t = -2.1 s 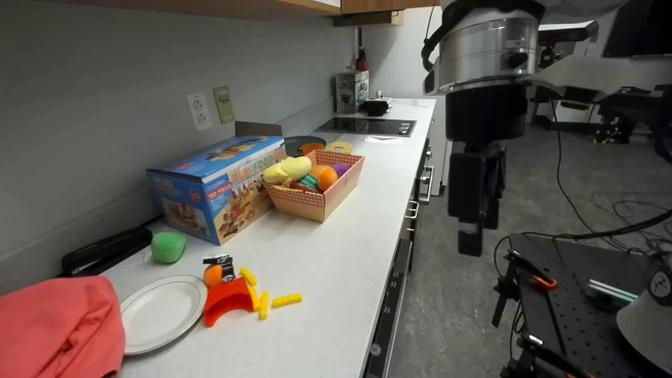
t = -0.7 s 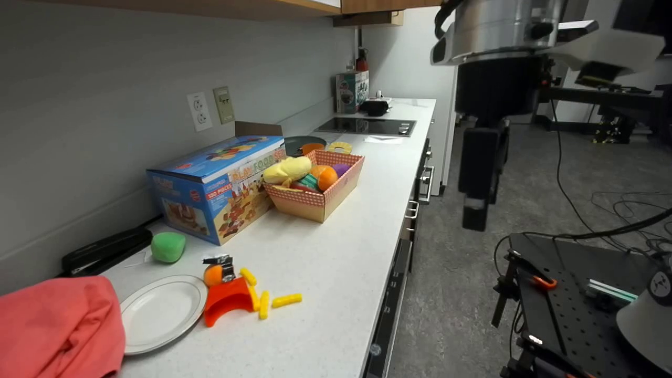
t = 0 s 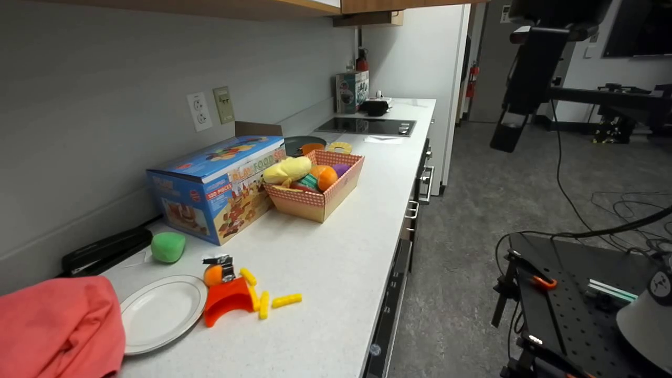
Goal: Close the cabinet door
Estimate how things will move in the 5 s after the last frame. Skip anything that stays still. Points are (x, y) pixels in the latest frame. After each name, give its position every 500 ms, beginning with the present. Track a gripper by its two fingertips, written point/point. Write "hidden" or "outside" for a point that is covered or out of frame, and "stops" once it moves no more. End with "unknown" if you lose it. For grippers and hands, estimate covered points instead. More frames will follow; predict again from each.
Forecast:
black robot gripper: (502, 149)/(510, 134) (470, 92)/(486, 92) outside outside outside outside outside outside outside outside outside

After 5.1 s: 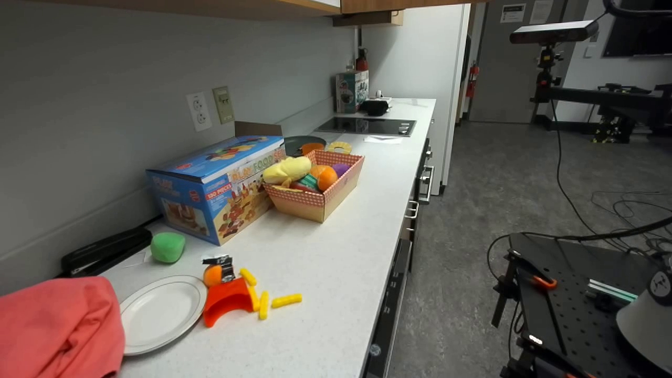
wooden cabinet door: (397, 4) (397, 4) (397, 4) (397, 4) (396, 4) (393, 4) (388, 4) (379, 4) (370, 4) stops

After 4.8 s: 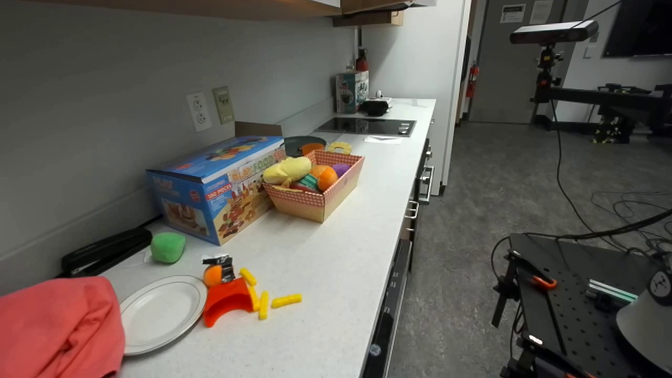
wooden cabinet door: (366, 4) (363, 4) (362, 4) (360, 4) (356, 4) (352, 4) stops

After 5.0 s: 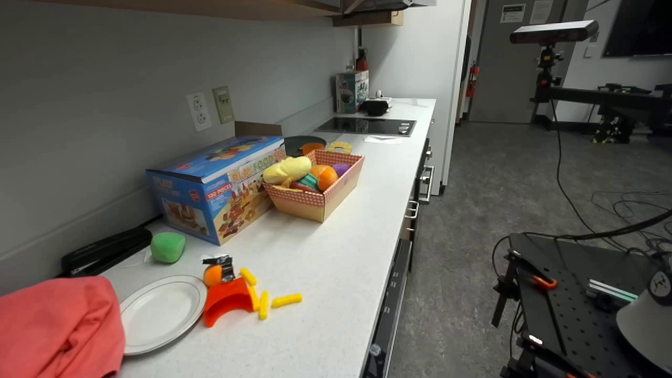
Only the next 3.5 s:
wooden cabinet door: (350, 4) (349, 4) (346, 4) (336, 4) stops

